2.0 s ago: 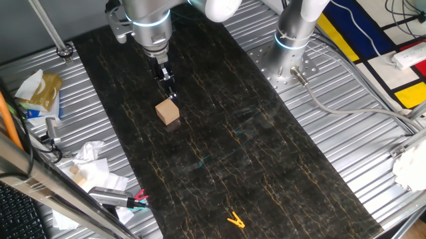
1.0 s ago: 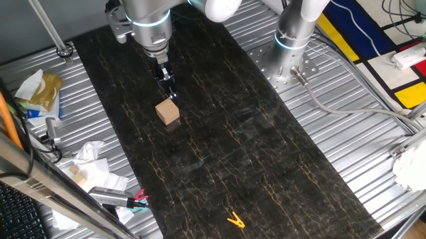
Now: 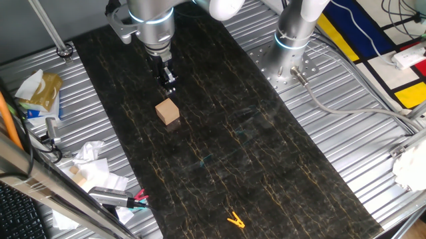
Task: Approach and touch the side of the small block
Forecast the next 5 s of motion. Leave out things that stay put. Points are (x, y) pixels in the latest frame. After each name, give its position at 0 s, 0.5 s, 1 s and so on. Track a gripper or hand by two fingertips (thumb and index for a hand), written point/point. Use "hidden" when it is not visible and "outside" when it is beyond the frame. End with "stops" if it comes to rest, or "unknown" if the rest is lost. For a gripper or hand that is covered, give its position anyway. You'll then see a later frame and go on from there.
gripper: (168, 92)/(161, 83) (164, 88)/(164, 88) (164, 88)/(164, 88) (167, 92)/(162, 85) (168, 94)/(160, 83) (162, 95)/(159, 86) (159, 99)/(157, 86) (158, 99)/(156, 84) (158, 100)/(153, 87) (160, 101)/(151, 89) (163, 103)/(148, 87)

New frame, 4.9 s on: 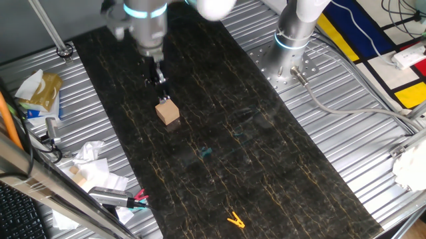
gripper: (161, 102)/(150, 88) (165, 103)/(147, 89) (167, 103)/(147, 91) (165, 102)/(149, 95) (169, 103)/(147, 96) (166, 105)/(149, 99) (164, 109)/(146, 100) (178, 109)/(156, 101) (165, 109)/(151, 100) (168, 110)/(154, 99) (168, 109)/(155, 98)

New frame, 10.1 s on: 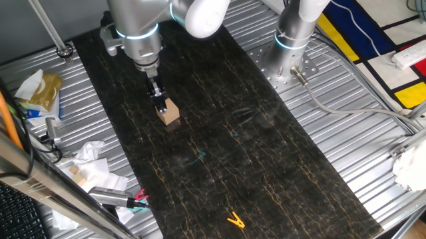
gripper: (162, 112)/(154, 96) (159, 111)/(154, 95) (158, 113)/(155, 97) (159, 113)/(154, 97) (161, 113)/(153, 97) (160, 116)/(151, 100) (157, 115)/(146, 99) (151, 115)/(140, 99) (147, 117)/(135, 101) (147, 119)/(135, 104) (148, 120)/(136, 105)

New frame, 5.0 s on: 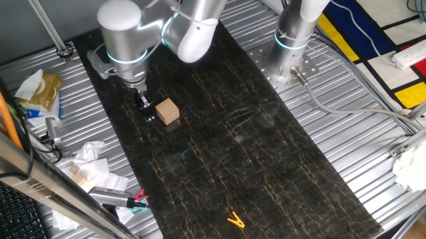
human hand: outside outside outside outside (407, 66)/(394, 54) (408, 68)/(394, 53) (407, 68)/(399, 56) (405, 68)/(400, 56) (405, 68)/(401, 56) (407, 70)/(404, 56) (409, 71)/(407, 57)
gripper: (148, 120)/(136, 105) (150, 121)/(139, 106) (153, 120)/(142, 105) (156, 119)/(144, 105) (157, 118)/(146, 105) (160, 117)/(149, 104) (163, 117)/(152, 104) (162, 117)/(150, 104) (156, 111)/(143, 97) (155, 107)/(144, 92) (159, 104)/(152, 91)

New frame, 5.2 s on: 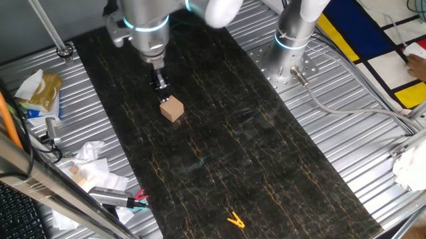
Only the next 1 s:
gripper: (162, 100)/(156, 87) (167, 98)/(161, 84) (172, 96)/(166, 83)

